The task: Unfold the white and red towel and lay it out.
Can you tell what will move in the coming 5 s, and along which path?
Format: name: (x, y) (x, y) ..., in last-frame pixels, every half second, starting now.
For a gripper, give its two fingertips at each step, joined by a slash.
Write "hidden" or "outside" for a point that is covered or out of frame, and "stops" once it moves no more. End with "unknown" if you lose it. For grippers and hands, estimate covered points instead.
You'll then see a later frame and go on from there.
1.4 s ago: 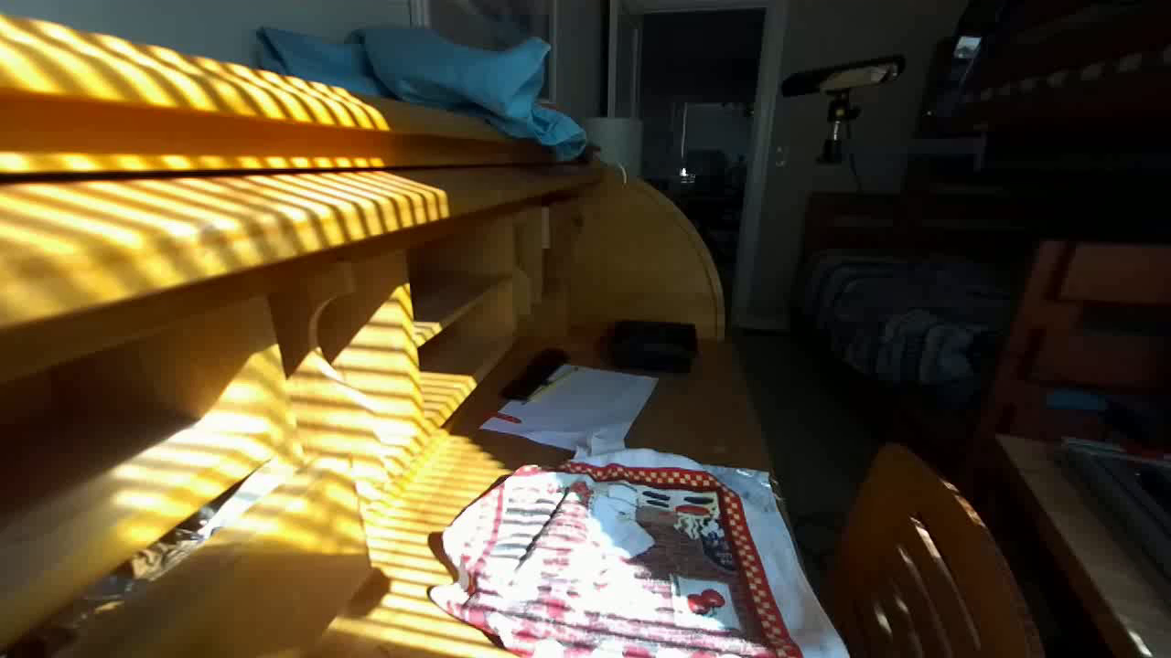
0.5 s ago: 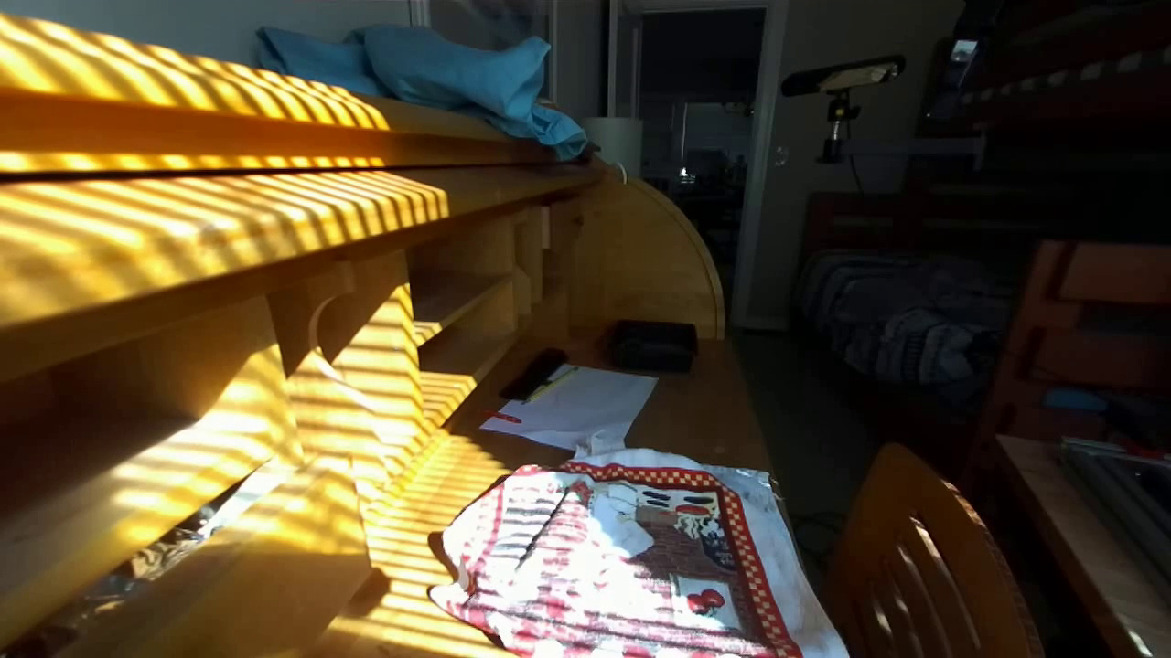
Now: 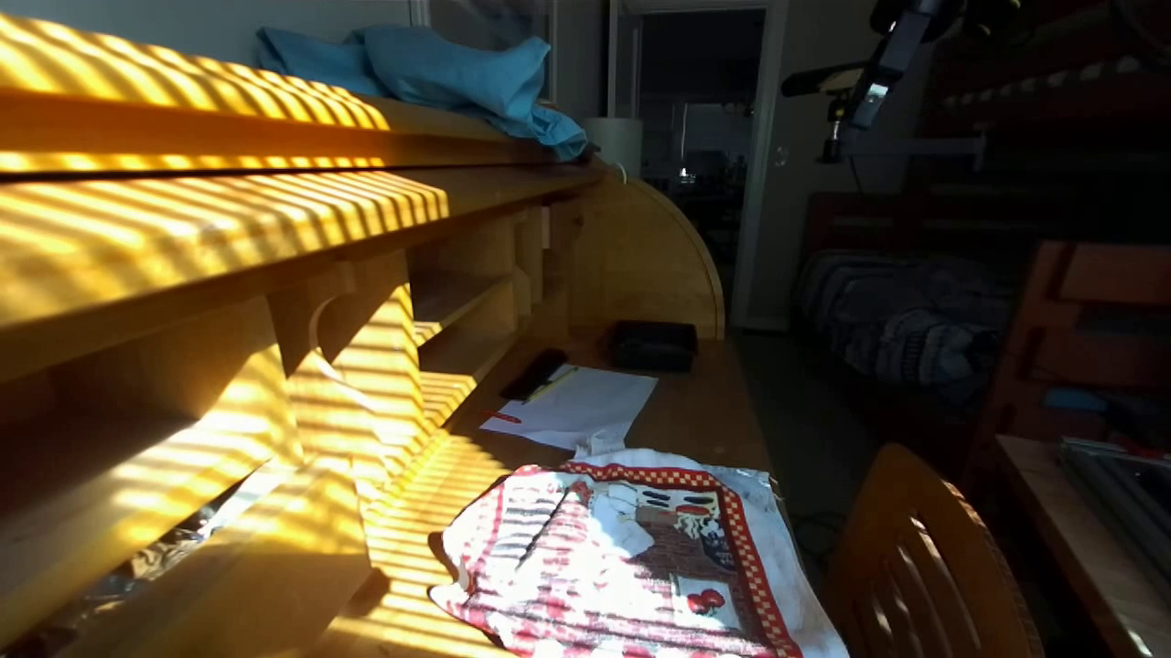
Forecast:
gripper: (846, 144)/(857, 130) (790, 179)/(825, 160) (791, 184)/(824, 167) (792, 253)/(842, 234) (750, 301)/(790, 298) (728, 334)/(762, 340) (726, 351)/(754, 360) (724, 356)/(749, 365) (695, 383)/(707, 396) (691, 419)/(697, 439) (683, 435)/(685, 456)

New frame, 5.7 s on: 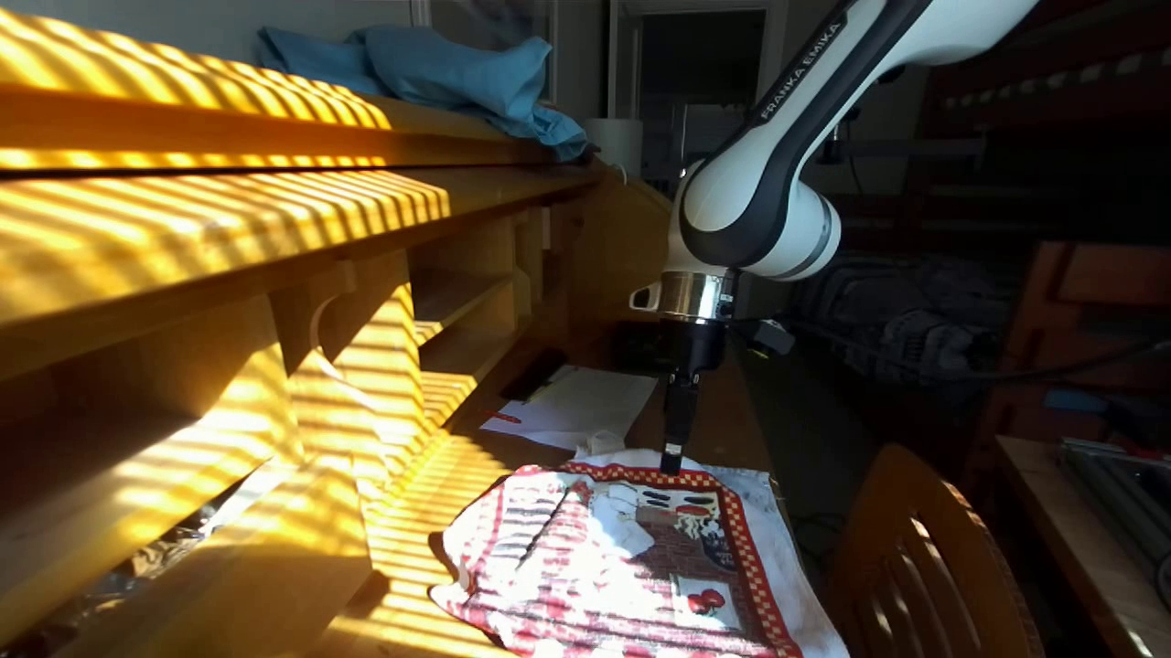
white and red towel: (631, 563) (631, 563) (631, 561) (635, 534) (639, 508) (641, 487) (639, 481) (638, 482) (631, 490) (625, 504) (632, 519)
gripper: (672, 456)/(671, 473) (677, 484)/(677, 491) (672, 478)/(672, 480) (673, 443)/(672, 444) (667, 398)/(667, 400) (644, 364)/(644, 364) (634, 351)/(634, 352) (634, 355)/(635, 355) (623, 367)/(625, 367) (636, 403)/(639, 404) (649, 444)/(653, 446)

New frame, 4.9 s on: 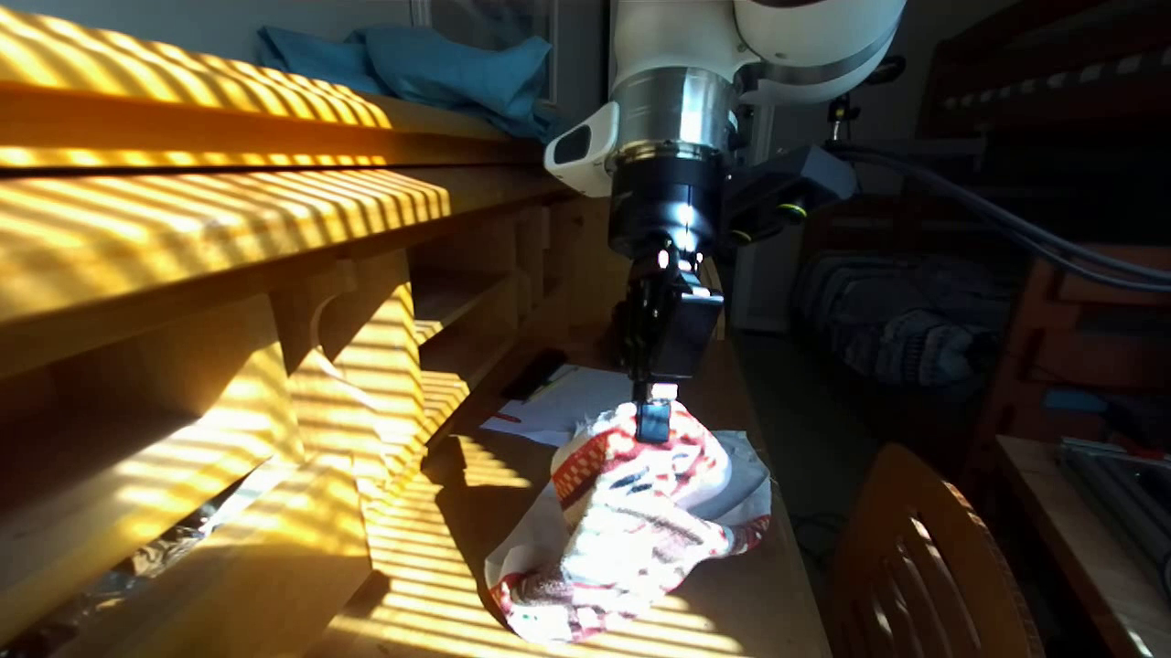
white and red towel: (631, 517) (634, 534) (637, 548) stops
gripper: (647, 438)/(651, 440) (666, 492)/(670, 495) (689, 517)/(716, 534) (631, 440)/(660, 470) (633, 453)/(635, 486) (629, 499)/(611, 528) (617, 525)/(587, 552) (616, 552)/(583, 578) (612, 570)/(590, 590) (577, 568)/(573, 571) (522, 553)/(520, 554)

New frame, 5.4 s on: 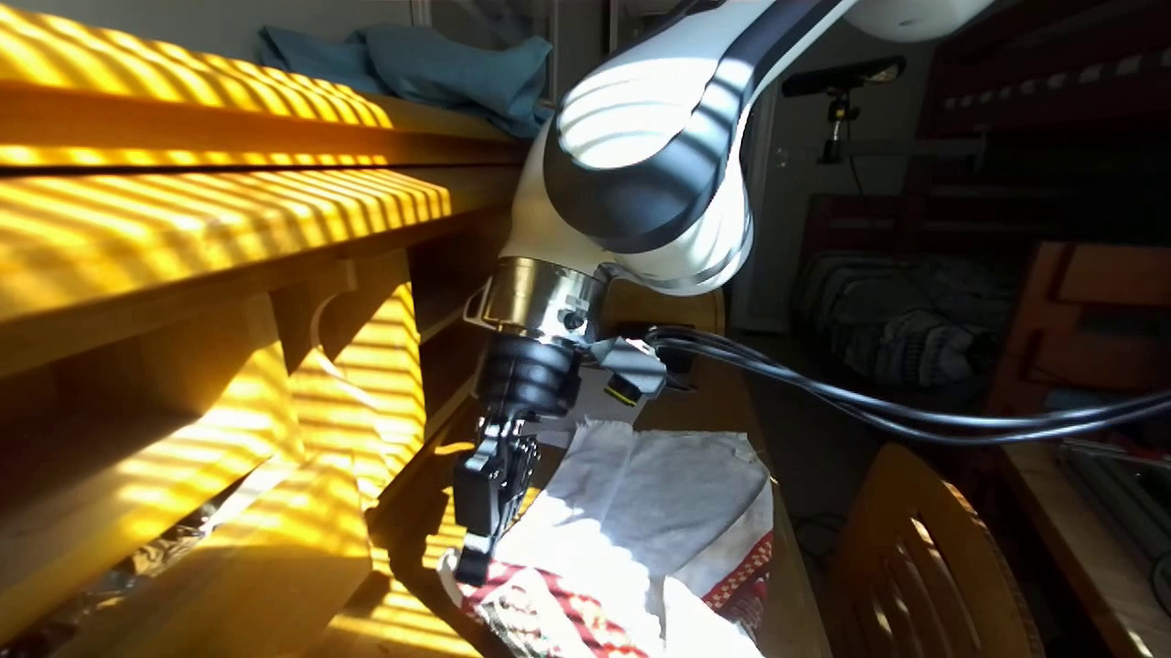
white and red towel: (629, 554) (624, 562) (621, 563) (620, 563) (620, 563) (620, 566) (618, 572) stops
gripper: (477, 578)/(476, 580) (467, 646)/(461, 655) (467, 589)/(439, 626) (478, 561)/(442, 612) (552, 592)/(542, 650) outside outside outside (533, 622)/outside (582, 554)/(594, 619) (662, 565)/(699, 630)

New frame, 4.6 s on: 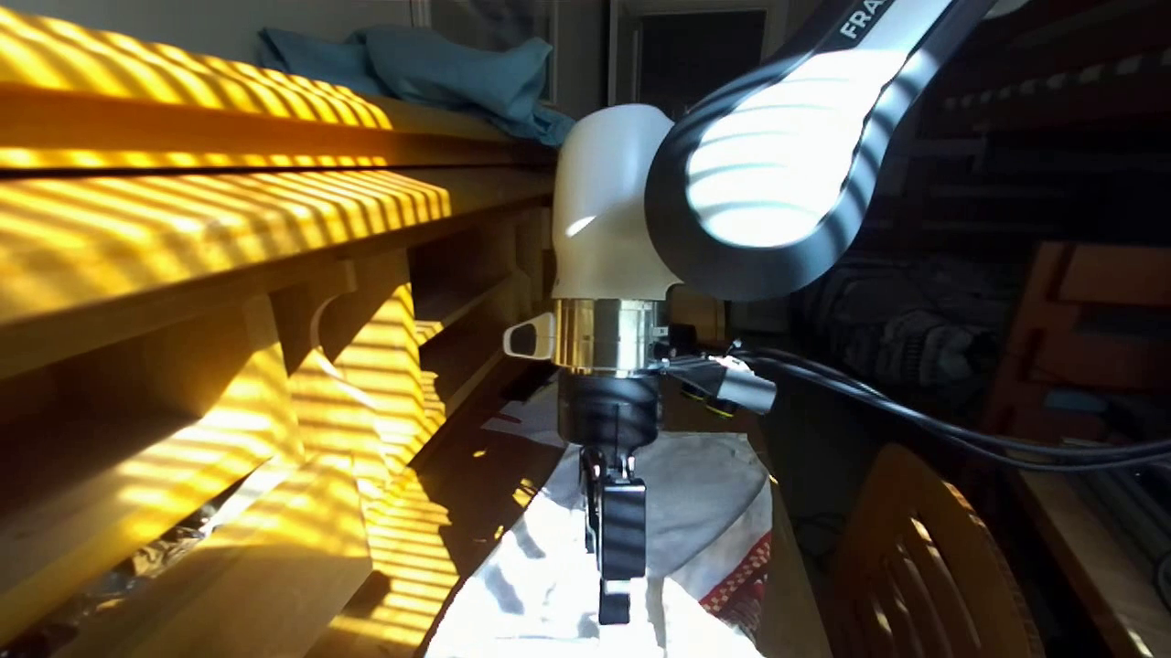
gripper: (598, 552)/(612, 616) (676, 574)/(721, 639) (737, 612)/outside (757, 647)/outside outside outside outside outside outside outside outside

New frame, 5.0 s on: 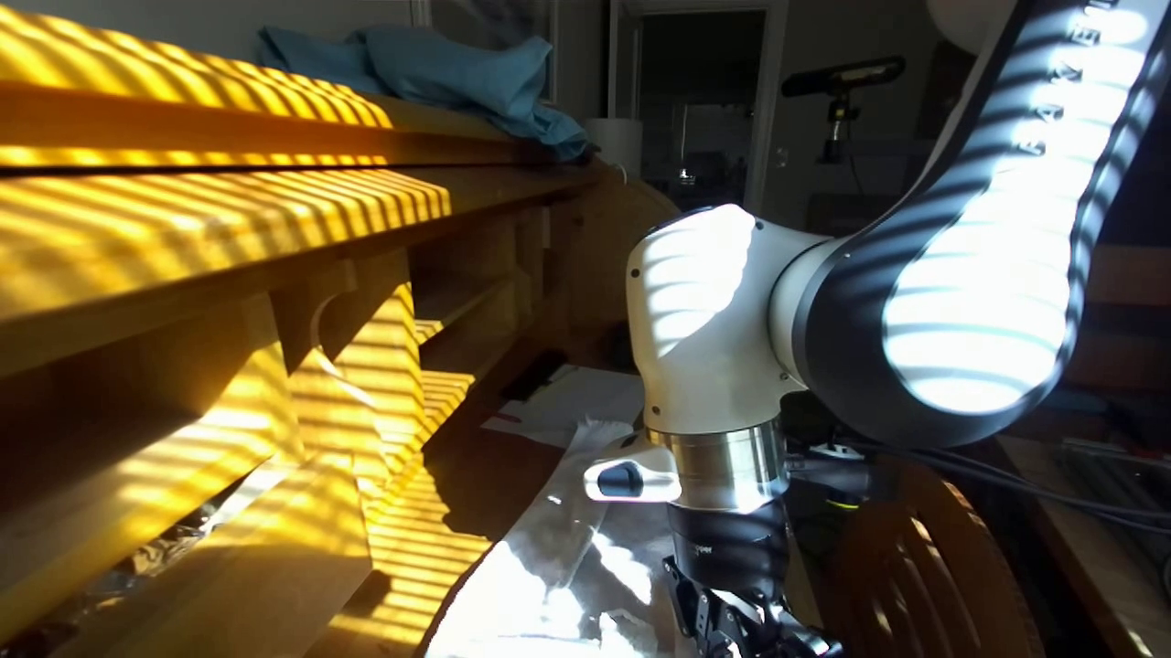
gripper: outside outside outside outside outside outside outside outside outside (650, 494)/(700, 537) (629, 428)/(644, 467)

